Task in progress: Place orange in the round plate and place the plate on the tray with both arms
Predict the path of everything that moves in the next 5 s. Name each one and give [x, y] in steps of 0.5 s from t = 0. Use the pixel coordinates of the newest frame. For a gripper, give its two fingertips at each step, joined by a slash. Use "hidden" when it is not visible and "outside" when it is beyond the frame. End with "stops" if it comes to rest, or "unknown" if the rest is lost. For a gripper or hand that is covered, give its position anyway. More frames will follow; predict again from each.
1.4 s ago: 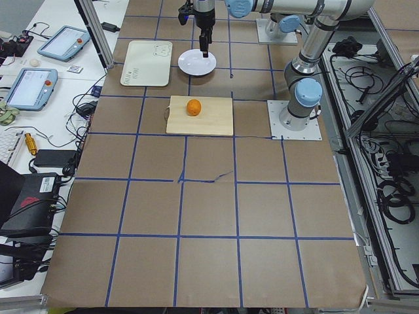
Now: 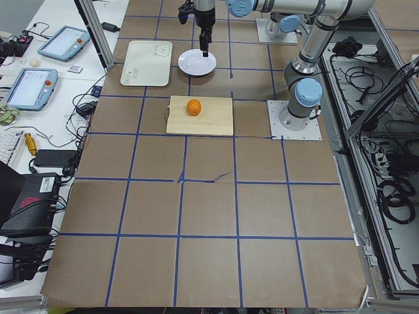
orange: [194, 107] [194, 107] [194, 107] [194, 107] [194, 107] [194, 107] [194, 107] [194, 107] [194, 107] [192, 99] [188, 79]
right gripper: [206, 57]/[203, 51] [206, 59]/[203, 53] [206, 61]/[203, 55] [206, 65]/[203, 59] [201, 81]/[199, 75] [196, 96]/[194, 89] [191, 108]/[190, 101] [191, 113]/[190, 106] [192, 114]/[191, 107] [192, 106]/[191, 99] [190, 86]/[188, 79]

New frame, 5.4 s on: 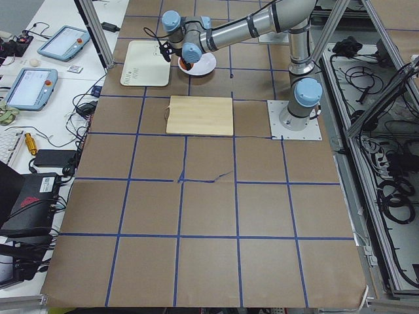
orange: [185, 63] hidden hidden [198, 61] [200, 60] [201, 60] [201, 60] [201, 60] [201, 60] [200, 60] [191, 61]
right gripper: [188, 69]/[185, 62] [192, 68]/[190, 60] [195, 66]/[194, 59] [194, 66]/[192, 59] [185, 68]/[184, 61] [179, 69]/[178, 63] [183, 69]/[182, 62] [188, 68]/[187, 62] [188, 65]/[187, 59] stops

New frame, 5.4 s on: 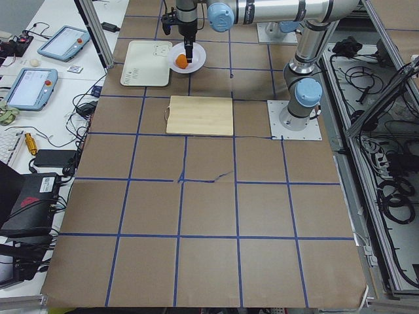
orange: [183, 61] [162, 59] [141, 56] [147, 62] [149, 63] stops
white round plate: [187, 58] [166, 55] [146, 53] [146, 58] stops
left gripper: [190, 48]/[190, 45] [171, 48]/[171, 45] [152, 48]/[152, 44] [150, 49]/[150, 45] outside outside outside outside outside outside outside

